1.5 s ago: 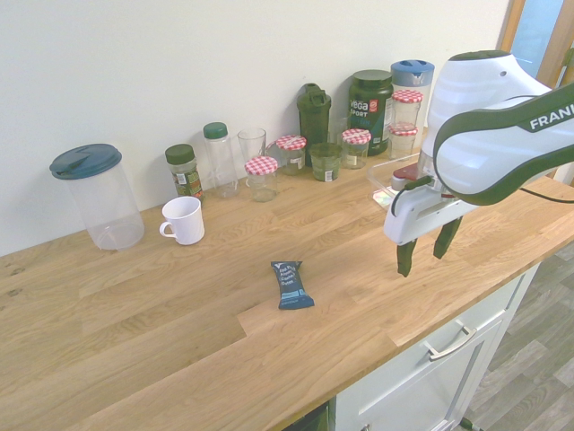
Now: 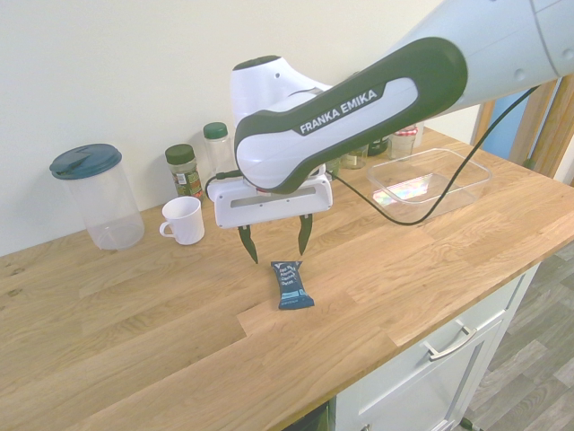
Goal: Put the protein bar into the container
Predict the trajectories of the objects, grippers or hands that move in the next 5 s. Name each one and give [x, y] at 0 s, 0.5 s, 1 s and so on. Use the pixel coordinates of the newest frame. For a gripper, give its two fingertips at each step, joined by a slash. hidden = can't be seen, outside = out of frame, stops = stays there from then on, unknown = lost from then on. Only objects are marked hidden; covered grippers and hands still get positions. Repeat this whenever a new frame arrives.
blue wrapped protein bar: [291, 286] [291, 286] [291, 286] [291, 286] [291, 287] [289, 287] [335, 237] [393, 173] [433, 169] [470, 170] [464, 182]
robot gripper: [257, 263]/[301, 255] [259, 269]/[303, 261] [261, 276]/[304, 268] [263, 282]/[304, 273] [271, 280]/[296, 276] [276, 278]/[293, 275] [323, 227]/[337, 226] [380, 164]/[394, 165] [421, 161]/[433, 163] [457, 162]/[469, 165] [452, 174]/[464, 176]

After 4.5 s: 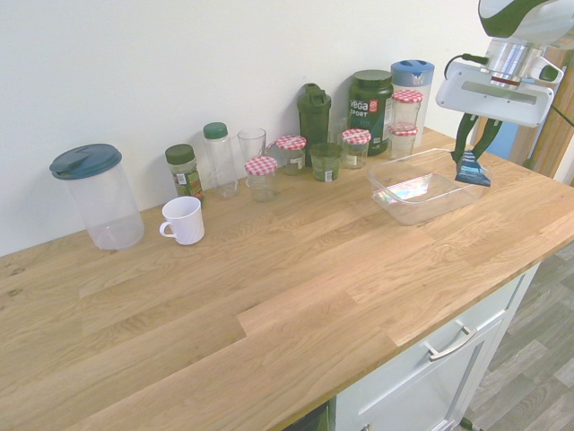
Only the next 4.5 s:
blue wrapped protein bar: [470, 169] [464, 181] [457, 190] [451, 190] [443, 183] [436, 179] [432, 181] [426, 187] [420, 193] [416, 193]
robot gripper: [457, 162]/[469, 164] [452, 173]/[464, 176] [446, 182]/[458, 184] [441, 182]/[452, 184] [433, 175]/[445, 177] [426, 173]/[438, 174] [423, 176]/[435, 177] [420, 175]/[433, 177] [418, 174]/[432, 177] [426, 145]/[455, 150]

